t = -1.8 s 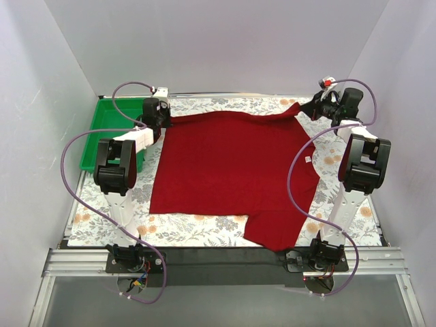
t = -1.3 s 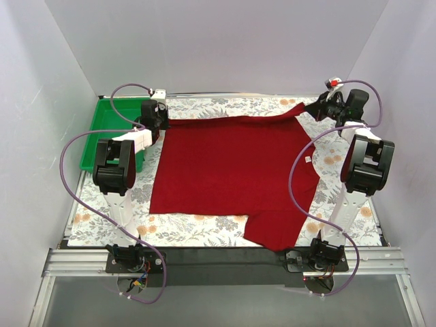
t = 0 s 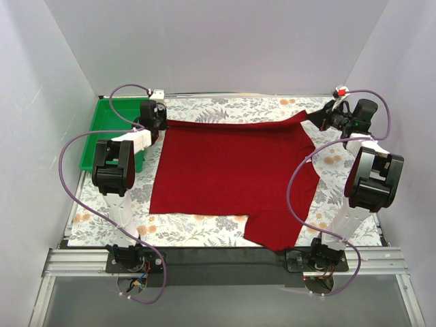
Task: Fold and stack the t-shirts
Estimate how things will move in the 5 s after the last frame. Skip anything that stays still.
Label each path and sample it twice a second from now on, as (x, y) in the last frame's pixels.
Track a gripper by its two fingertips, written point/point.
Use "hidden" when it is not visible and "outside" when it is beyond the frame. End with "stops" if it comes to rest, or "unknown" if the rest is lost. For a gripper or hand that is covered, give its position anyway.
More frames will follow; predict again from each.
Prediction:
robot's left gripper: (163, 120)/(165, 120) (163, 121)/(164, 121) (161, 121)/(163, 121) (161, 125)/(163, 125) (161, 127)/(163, 127) (162, 131)/(164, 131) (159, 129)/(164, 129) (155, 125)/(167, 125) (152, 118)/(165, 117) (154, 129)/(168, 127) (154, 160)/(170, 160)
robot's right gripper: (307, 115)/(307, 114) (306, 119)/(307, 119) (308, 126)/(308, 125) (306, 132)/(307, 132) (306, 135)/(307, 134) (306, 137)/(306, 136) (306, 137)/(306, 136) (305, 138)/(306, 138) (299, 156)/(304, 152) (299, 154)/(308, 146) (281, 147)/(289, 142)

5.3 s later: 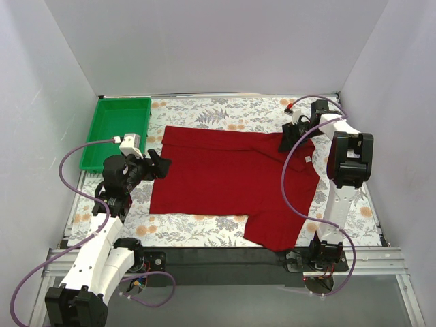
robot's right gripper: (279, 150)/(286, 147) (279, 151)/(283, 150) (280, 156)/(281, 156) (276, 171)/(279, 167) (269, 187)/(271, 179) (272, 157)/(279, 152) (271, 160)/(277, 157) (259, 174)/(263, 169) (291, 145)/(297, 142) (300, 144)/(305, 144) (302, 142)/(308, 142)

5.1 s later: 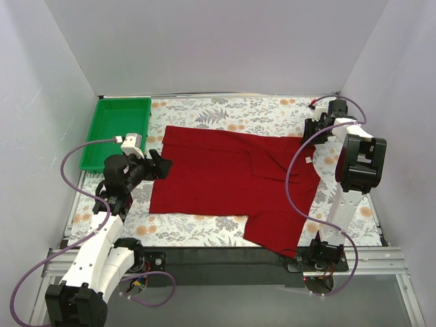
robot's left gripper: (156, 160)/(172, 161) (156, 161)/(172, 161) (156, 161)/(172, 161) (157, 161)/(173, 161) (157, 161)/(173, 161) (160, 183)/(173, 171) (155, 216)/(165, 203) (154, 221)/(159, 213) (150, 217)/(158, 204) (151, 216)/(158, 202) (155, 214)/(157, 208)
robot's right gripper: (302, 144)/(307, 143) (303, 143)/(306, 143) (307, 137)/(308, 138) (307, 133)/(307, 133) (309, 132)/(323, 131) (294, 197)/(295, 181) (282, 219)/(277, 202) (280, 220)/(275, 203) (278, 228)/(271, 212) (278, 234)/(269, 219) (277, 246)/(267, 232)

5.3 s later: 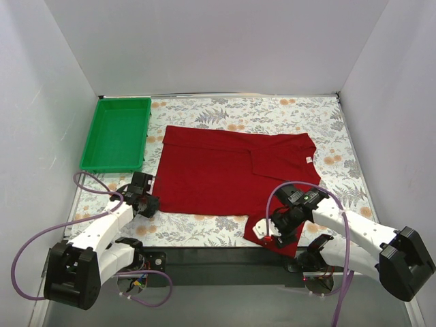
red t-shirt: (238, 181) (238, 179) (237, 175) (237, 175) (237, 175) (237, 175) (237, 175) (237, 172) (237, 169) (237, 165) (237, 163)
robot's left gripper: (156, 209)/(157, 207) (155, 203)/(156, 201) (155, 201)/(156, 199) (156, 199)/(157, 197) (157, 198)/(159, 197) (157, 199)/(159, 197) (157, 198)/(158, 196) (156, 197)/(158, 195) (156, 188)/(157, 186) (155, 180)/(157, 178) (157, 170)/(158, 168)
robot's right gripper: (277, 245)/(269, 232) (272, 238)/(271, 236) (264, 209)/(263, 206) (265, 197)/(264, 185) (271, 229)/(267, 216) (267, 222)/(266, 216) (270, 210)/(270, 209) (287, 187)/(288, 186) (305, 169)/(305, 168) (313, 161)/(314, 160) (311, 148)/(311, 147)

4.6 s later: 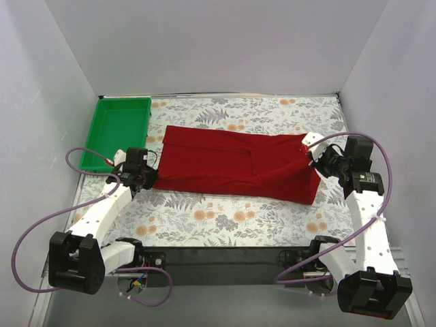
red t-shirt: (237, 164) (237, 162) (240, 165) (243, 168) (244, 172) stops
robot's right gripper: (313, 159)/(314, 158) (305, 148)/(305, 147) (283, 214)/(282, 212) (294, 229)/(293, 228) (280, 224)/(278, 215) (264, 203)/(266, 196) (262, 209)/(265, 203) (264, 206)/(267, 200) (264, 204)/(265, 202) (251, 209)/(251, 207) (259, 231)/(255, 221)

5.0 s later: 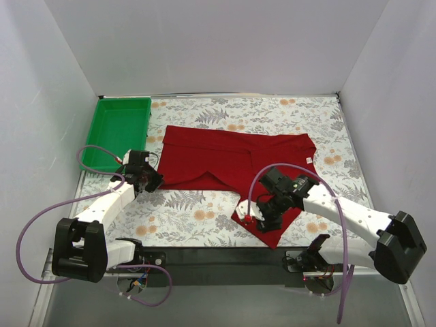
red t-shirt: (244, 173) (244, 173) (244, 172) (243, 170) (243, 169) (240, 166) (237, 164) stops
robot's left gripper: (161, 182)/(163, 180) (162, 182)/(163, 180) (161, 182)/(163, 181) (161, 182)/(163, 181) (161, 182)/(163, 180) (160, 181)/(161, 179) (158, 181)/(159, 179) (158, 169)/(159, 167) (158, 165)/(159, 163) (156, 164)/(158, 162) (158, 160)/(160, 158)
robot's right gripper: (261, 233)/(257, 223) (277, 247)/(271, 239) (273, 241)/(271, 238) (275, 219)/(275, 218) (282, 210)/(282, 209) (288, 190)/(288, 189) (297, 182)/(297, 181) (303, 168)/(304, 167) (302, 156)/(303, 154) (298, 157)/(298, 156) (304, 154)/(305, 153)

